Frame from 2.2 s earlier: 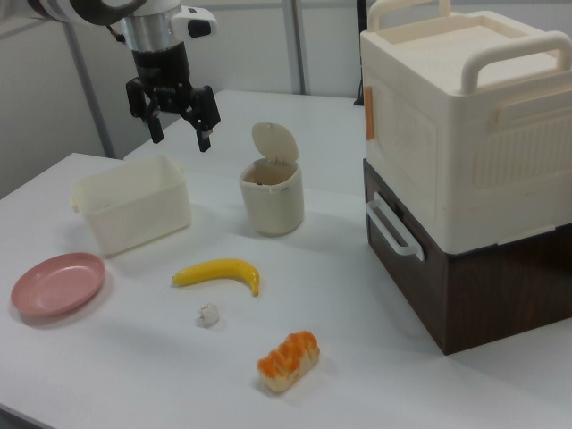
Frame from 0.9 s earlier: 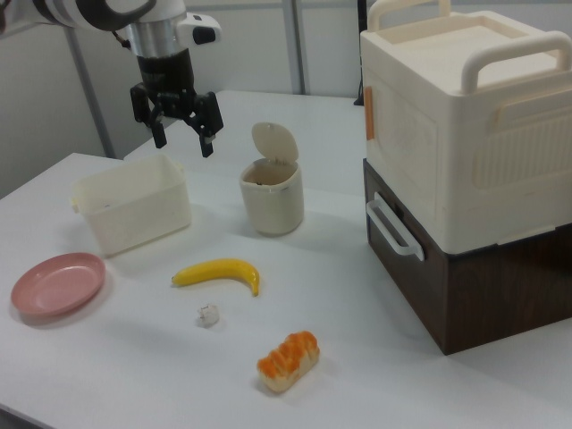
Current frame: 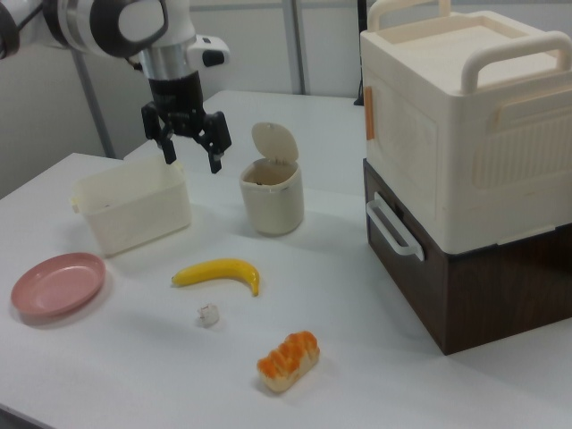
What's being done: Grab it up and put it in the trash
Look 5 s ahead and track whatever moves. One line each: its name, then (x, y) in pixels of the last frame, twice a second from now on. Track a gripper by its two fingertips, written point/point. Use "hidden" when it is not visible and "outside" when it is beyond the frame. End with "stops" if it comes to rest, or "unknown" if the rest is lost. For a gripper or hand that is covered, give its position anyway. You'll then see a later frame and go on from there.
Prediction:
crumpled white paper ball: (208, 315) (208, 315) (208, 315) (208, 315) (208, 315) (208, 315) (209, 315) (209, 315) (210, 314) (214, 302) (230, 260)
gripper: (216, 171)/(175, 163) (212, 212)/(173, 202) (206, 263)/(168, 251) (215, 289)/(177, 279) (221, 312)/(184, 302) (225, 326)/(188, 316) (230, 323)/(193, 314) (230, 327)/(199, 319) (223, 323)/(208, 320) (224, 318)/(211, 314) (239, 270)/(225, 268)

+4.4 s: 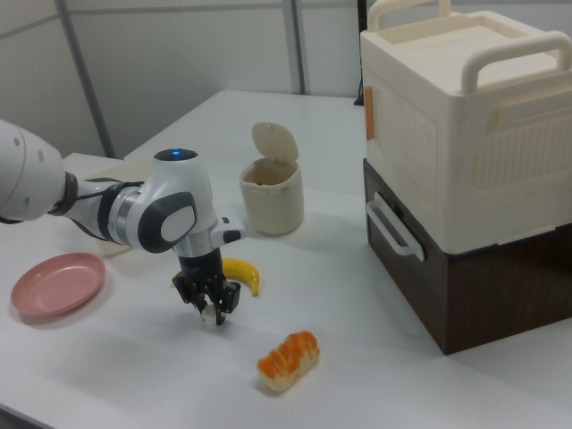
crumpled white paper ball: (210, 314) (226, 271) (241, 228) (256, 189) (264, 183) hidden hidden hidden hidden hidden hidden
gripper: (222, 323)/(209, 320) (235, 283)/(222, 281) (252, 222)/(238, 220) (272, 196)/(258, 195) (276, 192)/(264, 192) (277, 173)/(264, 173) (280, 174)/(266, 174) (286, 164)/(253, 163) (272, 164)/(237, 162) (236, 158)/(200, 154) (205, 148)/(167, 143)

